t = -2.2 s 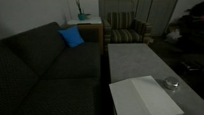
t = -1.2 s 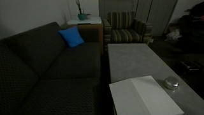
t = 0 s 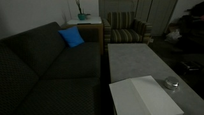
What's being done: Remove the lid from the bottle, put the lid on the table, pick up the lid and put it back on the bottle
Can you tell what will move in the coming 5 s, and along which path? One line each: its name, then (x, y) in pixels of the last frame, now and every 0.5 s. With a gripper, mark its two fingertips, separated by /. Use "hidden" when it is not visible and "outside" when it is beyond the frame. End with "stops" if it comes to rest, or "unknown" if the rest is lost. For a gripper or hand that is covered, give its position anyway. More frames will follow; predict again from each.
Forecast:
gripper: outside outside outside outside outside outside outside outside outside outside/(196, 61) (200, 70)/(189, 71)

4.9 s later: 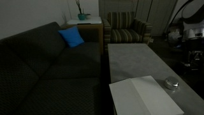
gripper: (200, 70)/(190, 71) (195, 68)/(185, 70) (188, 70)/(179, 73) (188, 70)/(179, 73) (185, 73)/(177, 76) (180, 74)/(173, 78) (179, 77)/(172, 82) (179, 78)/(171, 82) (179, 80)/(171, 84) (180, 80)/(170, 83) (178, 82)/(168, 82)

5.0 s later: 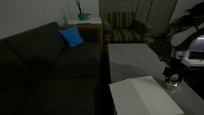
round silver lid: (172, 81) (172, 81) (172, 81) (172, 81) (172, 81) (171, 80) (170, 78) (173, 79) (182, 86) (185, 91) (180, 92)
gripper: (178, 82)/(168, 82) (177, 81)/(166, 82) (177, 80)/(165, 81) (177, 80)/(166, 81) (176, 80)/(167, 81) (175, 80)/(166, 81) (173, 77)/(165, 77) (176, 79)/(167, 80) (187, 86)/(177, 87) (193, 94)/(182, 96) (185, 97)/(175, 97)

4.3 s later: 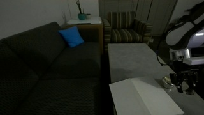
round silver lid: (187, 91) (182, 92) (177, 93) (177, 95) (179, 96) (179, 98) stops
gripper: (191, 91)/(181, 92) (189, 99)/(179, 99) (182, 94)/(171, 94) (181, 94)/(170, 93) (184, 98)/(172, 97) (185, 98)/(173, 97) (187, 98)/(172, 96) (187, 95)/(170, 93) (188, 97)/(171, 94) (192, 100)/(174, 97) (193, 100)/(175, 97)

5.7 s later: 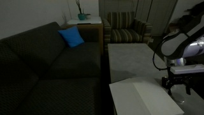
gripper: (187, 94)/(171, 95) (192, 101)/(175, 101) (190, 101)/(176, 101) (189, 101)/(175, 101) (189, 100)/(175, 101) (188, 99)/(174, 100) (184, 96)/(171, 96) (183, 97)/(170, 97) (182, 97)/(172, 97) (181, 97)/(171, 96) (181, 96)/(170, 96)

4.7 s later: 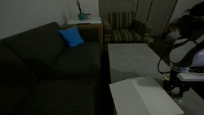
round silver lid: (176, 97) (180, 97) (182, 92) (180, 85) (177, 80) (178, 80) (178, 80) (178, 79) (180, 76) (177, 77) (175, 76)
gripper: (180, 96)/(169, 96) (184, 95)/(173, 95) (185, 90)/(174, 91) (185, 84)/(174, 84) (180, 78)/(170, 77) (182, 79)/(171, 78) (182, 79)/(171, 78) (181, 78)/(171, 77) (184, 75)/(174, 75) (181, 78)/(172, 78) (179, 75)/(170, 74)

